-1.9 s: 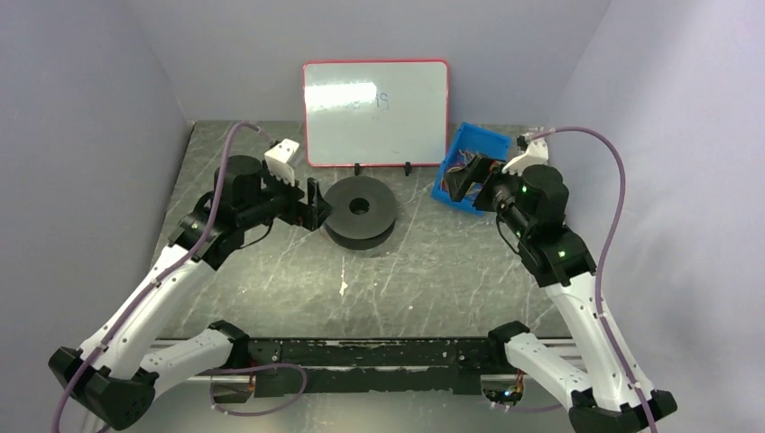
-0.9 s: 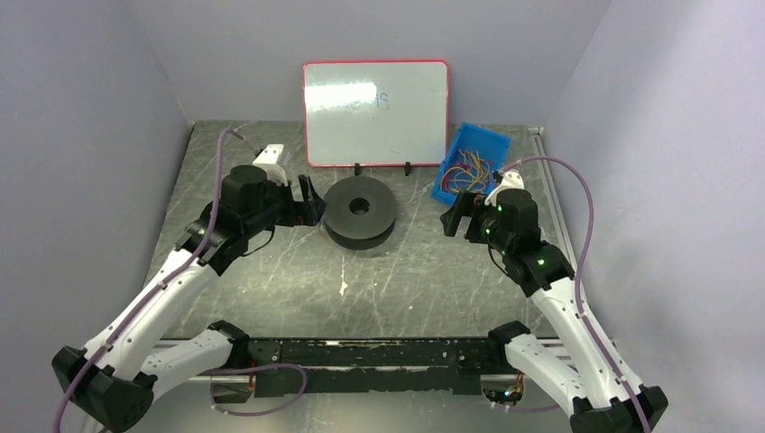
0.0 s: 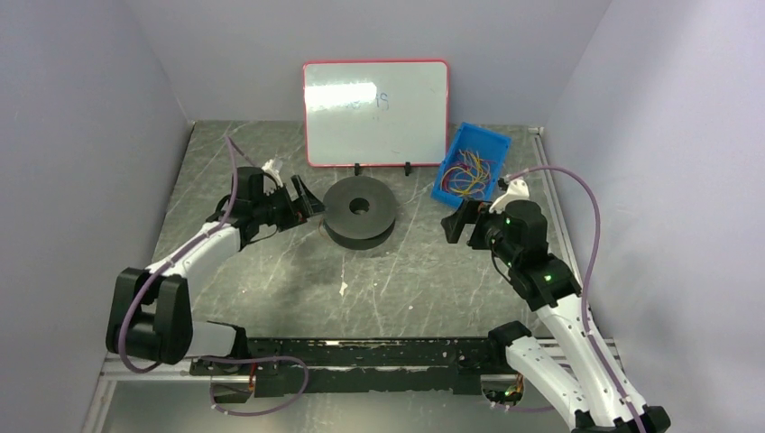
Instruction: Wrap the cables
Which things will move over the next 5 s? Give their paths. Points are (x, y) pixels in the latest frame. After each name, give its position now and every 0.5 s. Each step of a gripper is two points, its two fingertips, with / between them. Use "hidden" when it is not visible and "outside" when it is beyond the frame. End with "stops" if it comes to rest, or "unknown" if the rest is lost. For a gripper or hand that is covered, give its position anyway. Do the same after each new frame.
dark gray spool: (360, 213) (360, 213) (360, 213) (364, 210) (364, 202) (356, 199) (342, 199) (339, 192) (341, 185) (342, 182) (343, 178)
robot's left gripper: (306, 220)/(326, 209) (316, 224)/(334, 211) (328, 216)/(339, 204) (337, 209)/(338, 207) (341, 199)/(341, 198) (351, 191)/(351, 191) (344, 193)/(345, 193) (347, 178)/(348, 178) (354, 173)/(355, 173) (350, 172)/(359, 173) (344, 172)/(368, 174)

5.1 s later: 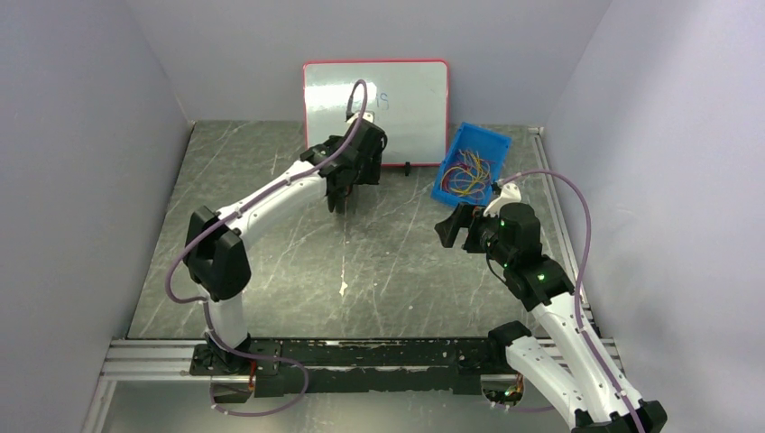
robot's left gripper: (344, 171)/(371, 174) (339, 161)/(375, 166) (322, 169)/(359, 177) (293, 184)/(331, 193) (270, 200)/(309, 208) (273, 202)/(312, 210) stops
robot's right gripper: (437, 225)/(468, 227) (439, 224)/(470, 226) (443, 210)/(475, 215) (452, 189)/(480, 195) (457, 163)/(477, 167) (466, 152)/(480, 155) (462, 148)/(472, 150) (460, 151)/(469, 153) (459, 152)/(464, 153) (462, 148)/(462, 148) (472, 136)/(472, 136)

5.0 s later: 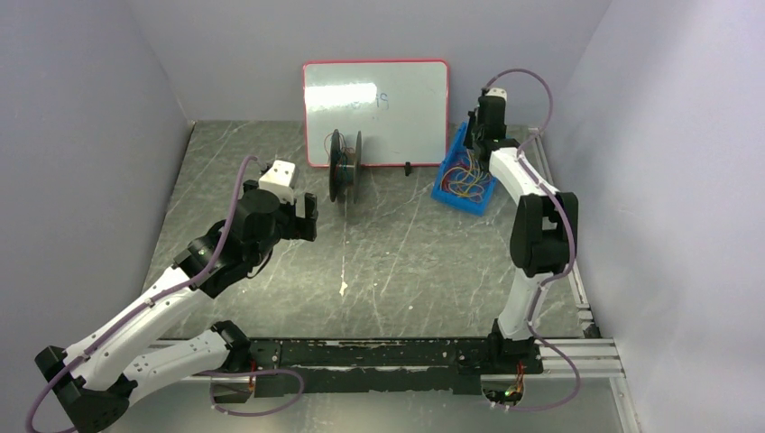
yellow cable: (467, 176) (470, 171) (477, 157) (485, 137) (493, 123) (494, 116) (489, 116) (474, 145) (472, 152) (470, 152) (441, 130)
robot's left gripper: (277, 203)/(315, 211) (277, 203)/(315, 212) (279, 204)/(317, 213) (305, 203)/(340, 216) (361, 156)/(392, 173) (420, 129)/(442, 150) (451, 116)/(466, 141) (464, 100)/(475, 129) (471, 116)/(473, 121) (464, 118)/(465, 118) (420, 75)/(420, 76)
robot's right gripper: (473, 135)/(473, 135) (487, 109)/(487, 109) (512, 56)/(512, 56) (534, 14)/(534, 14) outside outside outside (483, 27)/(483, 27) (484, 30)/(484, 30) (474, 59)/(487, 59) (465, 118)/(496, 120)

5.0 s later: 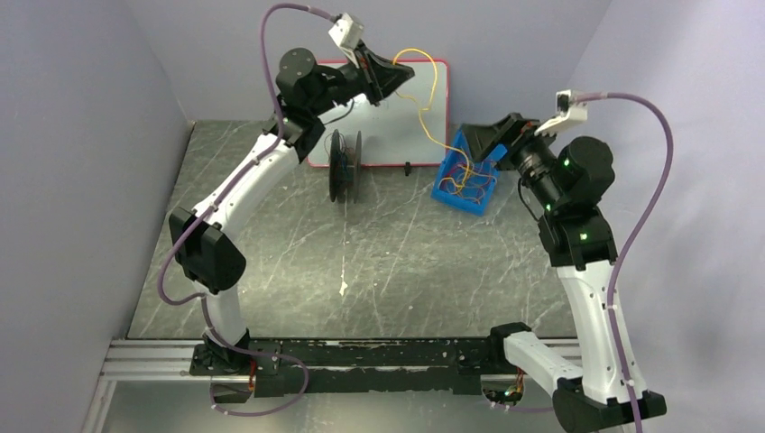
yellow cable: (439, 128) (423, 117) (416, 111) (408, 109) (400, 109) (408, 115) (420, 112) (420, 118) (411, 162) (400, 204) (386, 225)
robot's left gripper: (415, 72)/(415, 72) (401, 66)/(401, 67) (392, 61)/(393, 62) (384, 62)/(384, 62) (369, 59)/(370, 59) (362, 87)/(363, 87) (363, 113)/(364, 113) (359, 127)/(359, 127) (349, 158)/(349, 158) (347, 200)/(348, 201) (345, 209)/(345, 209)
robot's right gripper: (464, 126)/(495, 127) (444, 191)/(473, 198) (431, 188)/(459, 195) (433, 172)/(458, 178) (446, 155)/(451, 156) (463, 127)/(463, 127) (495, 75)/(495, 75) (496, 61)/(496, 61) (476, 122)/(476, 122) (456, 201)/(456, 201) (425, 242)/(441, 243)

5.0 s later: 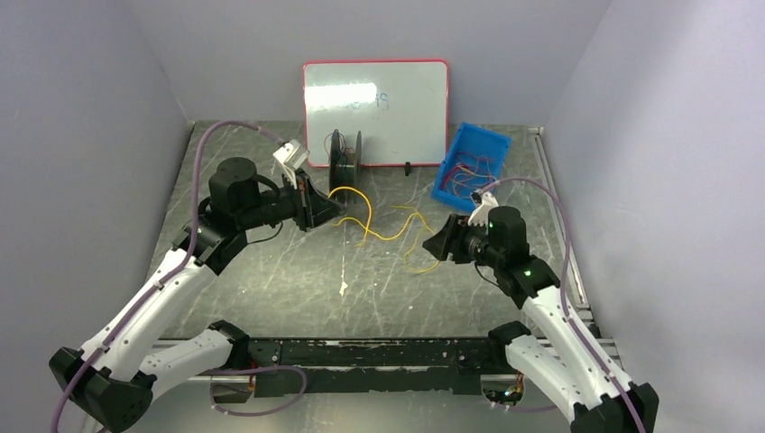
yellow cable: (385, 227) (388, 234) (390, 237) (390, 238) (390, 239) (391, 238) (405, 215) (431, 195) (429, 193) (413, 193) (407, 187)
robot's left gripper: (344, 208)/(345, 208) (353, 221)/(353, 221) (356, 227)/(357, 228) (356, 229)/(356, 230) (355, 232)/(356, 232) (353, 229)/(358, 236) (328, 197)/(352, 219) (313, 190)/(340, 207) (314, 192)/(342, 207) (307, 175)/(339, 186) (294, 155)/(326, 160)
robot's right gripper: (424, 244)/(440, 244) (417, 232)/(429, 225) (377, 245)/(384, 235) (361, 239)/(370, 232) (367, 235)/(372, 231) (372, 233)/(372, 233) (393, 194)/(393, 194) (459, 126)/(459, 126) (406, 142)/(406, 142) (401, 133)/(401, 133) (396, 106)/(396, 106)

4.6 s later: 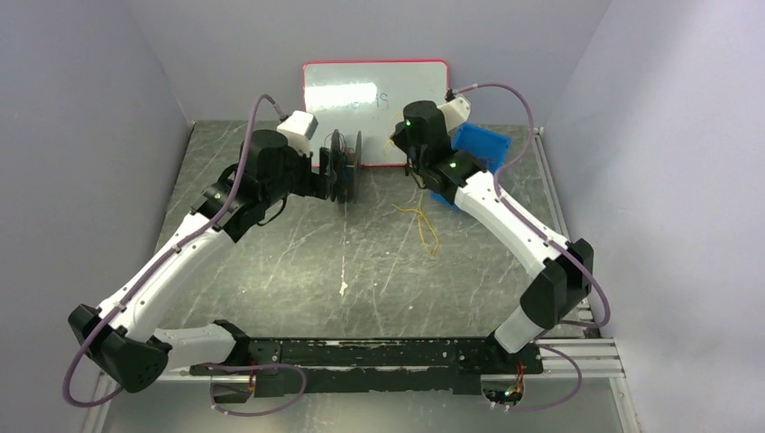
yellow cable: (412, 193) (405, 184) (399, 183) (396, 183) (396, 181) (392, 193) (387, 204) (387, 207) (387, 216) (384, 232) (378, 242)
robot's left gripper: (300, 167)/(333, 175) (296, 152)/(326, 157) (305, 153)/(332, 158) (310, 153)/(337, 159) (319, 148)/(343, 161) (351, 172)/(367, 194) (357, 191)/(369, 214) (365, 215)/(367, 221) (365, 231)/(366, 231) (356, 259)/(356, 259) (345, 289)/(345, 289)
robot's right gripper: (400, 125)/(400, 125) (388, 101)/(388, 101) (363, 100)/(363, 100) (356, 121)/(356, 121) (369, 107)/(369, 107) (364, 152)/(364, 152) (365, 176)/(365, 176) (363, 179)/(363, 179) (367, 191)/(375, 194) (381, 232)/(393, 222) (359, 281)/(358, 249)

